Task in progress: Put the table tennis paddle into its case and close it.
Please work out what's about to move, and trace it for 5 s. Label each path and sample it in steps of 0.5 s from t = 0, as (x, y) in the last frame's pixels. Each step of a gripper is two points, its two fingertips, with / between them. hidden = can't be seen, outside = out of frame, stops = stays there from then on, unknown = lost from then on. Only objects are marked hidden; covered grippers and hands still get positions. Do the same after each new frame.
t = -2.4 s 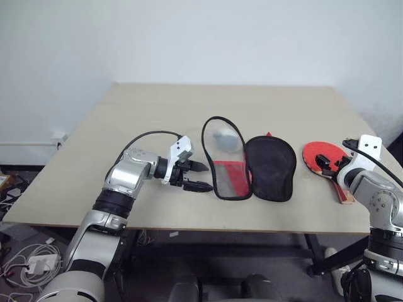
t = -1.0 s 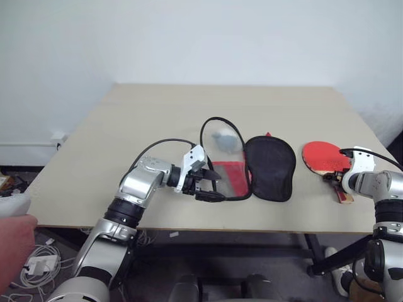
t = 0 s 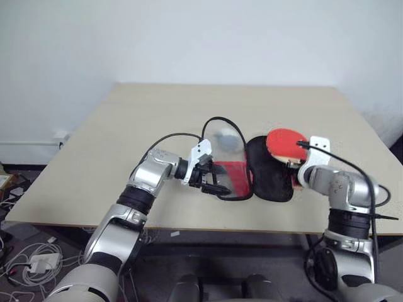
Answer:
red table tennis paddle: (288, 153) (274, 156) (268, 155) (262, 155) (261, 154) (256, 157) stops
red and black paddle case: (248, 163) (240, 164) (236, 164) (237, 164) (236, 164) (232, 166) (231, 166) (230, 165) (229, 165) (231, 165) (242, 162)
blue and white plush keychain: (226, 140) (220, 141) (217, 142) (217, 142) (217, 142) (214, 143) stops
left gripper: (231, 192)/(227, 172) (233, 191)/(229, 171) (233, 192)/(230, 172) (233, 191)/(229, 171) (232, 191)/(229, 171) (233, 191)/(230, 172) (233, 191)/(230, 172) (235, 176)/(230, 159) (195, 162)/(186, 148) (184, 171)/(174, 156) (223, 173)/(213, 156)
right gripper: (286, 165)/(297, 162) (271, 169)/(281, 167) (264, 169)/(275, 167) (257, 171)/(268, 169) (256, 172)/(266, 169) (251, 174)/(262, 171) (242, 171)/(263, 168) (282, 139)/(309, 139) (290, 129)/(318, 128) (281, 130)/(307, 127) (297, 118)/(330, 119)

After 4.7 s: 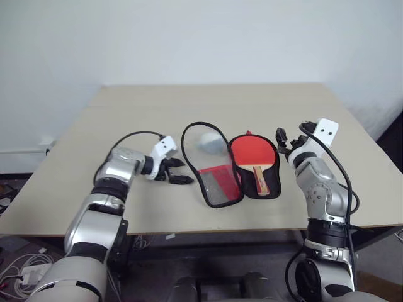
red table tennis paddle: (255, 159) (256, 159) (256, 159) (257, 159) (260, 160) (262, 160) (257, 168) (248, 180) (251, 197) (250, 206) (249, 204)
red and black paddle case: (232, 165) (249, 160) (255, 163) (257, 166) (260, 166) (263, 167) (258, 175) (248, 187) (251, 206) (250, 215) (249, 213)
blue and white plush keychain: (212, 143) (213, 143) (213, 143) (214, 143) (215, 143) (216, 143) (215, 145) (212, 148) (211, 162) (210, 168) (210, 168)
left gripper: (194, 181)/(186, 164) (242, 167)/(232, 150) (245, 170)/(239, 162) (246, 175)/(243, 172) (252, 178)/(249, 176) (258, 182)/(256, 180) (249, 190)/(246, 188) (234, 202)/(231, 199) (235, 222)/(232, 220) (232, 230)/(230, 228) (233, 223)/(226, 225)
right gripper: (280, 128)/(305, 125) (309, 111)/(346, 115) (304, 116)/(339, 118) (296, 123)/(328, 124) (297, 126)/(327, 126) (298, 129)/(326, 129) (295, 131)/(322, 131) (289, 133)/(315, 133) (288, 132)/(315, 131) stops

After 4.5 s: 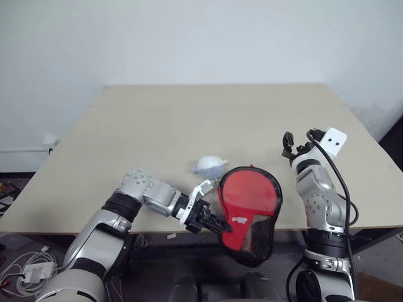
blue and white plush keychain: (210, 168) (210, 168) (210, 167) (211, 167) (212, 167) (210, 167) (210, 167) (210, 168) (210, 168) (218, 155) (235, 138)
left gripper: (232, 230)/(230, 228) (233, 223)/(226, 225) (233, 214)/(221, 221) (236, 208)/(224, 212) (246, 206)/(237, 201) (260, 217)/(249, 196) (251, 214)/(244, 191) (253, 217)/(244, 193) stops
right gripper: (288, 132)/(314, 131) (286, 131)/(313, 129) (285, 131)/(311, 128) (274, 129)/(300, 128) (259, 125)/(283, 126) (257, 123)/(280, 124) (236, 131)/(254, 131) (208, 157)/(220, 155) (203, 163)/(211, 161) (214, 149)/(219, 147) (234, 131)/(237, 129)

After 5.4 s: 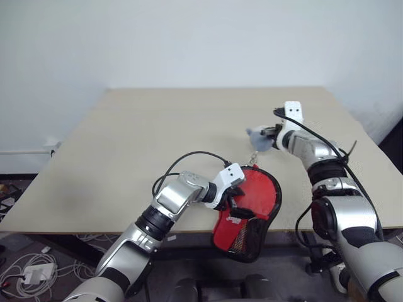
red table tennis paddle: (247, 204) (251, 205) (255, 207) (258, 208) stops
red and black paddle case: (247, 213) (251, 213) (254, 215) (257, 216) (256, 216) (258, 216) stops
blue and white plush keychain: (261, 138) (300, 155) (319, 186) (320, 222) (308, 248) (311, 255) (296, 256) (290, 257) (285, 255) stops
left gripper: (256, 215)/(245, 193) (259, 215)/(249, 194) (262, 216)/(252, 195) (264, 217)/(255, 196) (263, 218)/(255, 197) stops
right gripper: (260, 133)/(264, 130) (301, 150)/(305, 147) (321, 184)/(326, 181) (325, 220)/(329, 218) (311, 259)/(318, 254) (314, 271)/(322, 266) (309, 295)/(334, 283) (296, 264)/(310, 252) (279, 260)/(295, 247) (268, 258)/(287, 247) (269, 258)/(283, 242)

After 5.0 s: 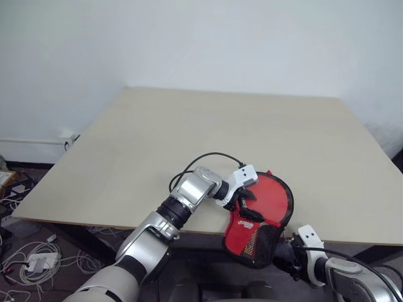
red table tennis paddle: (259, 209) (259, 209) (261, 211) (261, 211) (259, 210) (259, 210) (259, 209) (259, 208) (254, 205) (282, 162) (273, 170)
red and black paddle case: (259, 218) (259, 218) (260, 220) (260, 220) (259, 220) (258, 219) (258, 218) (259, 217) (254, 214) (281, 166) (271, 174)
blue and white plush keychain: (283, 254) (285, 253) (279, 286) (272, 298) (255, 293) (241, 292) (254, 277) (280, 264) (241, 270) (283, 245) (278, 246)
left gripper: (264, 220)/(256, 199) (264, 220)/(256, 199) (266, 221)/(258, 201) (266, 221)/(258, 201) (265, 221)/(257, 200) (266, 219)/(256, 198) (258, 211)/(248, 194) (247, 204)/(239, 191) (247, 206)/(238, 193) (246, 209)/(238, 197) (245, 210)/(237, 198)
right gripper: (269, 258)/(283, 242) (280, 264)/(292, 242) (280, 294)/(290, 280) (270, 301)/(277, 298) (261, 301)/(271, 289) (278, 244)/(290, 224) (280, 204)/(293, 195) (282, 191)/(288, 189) (280, 185)/(284, 188) (307, 138)/(310, 142) (296, 152)/(300, 154)

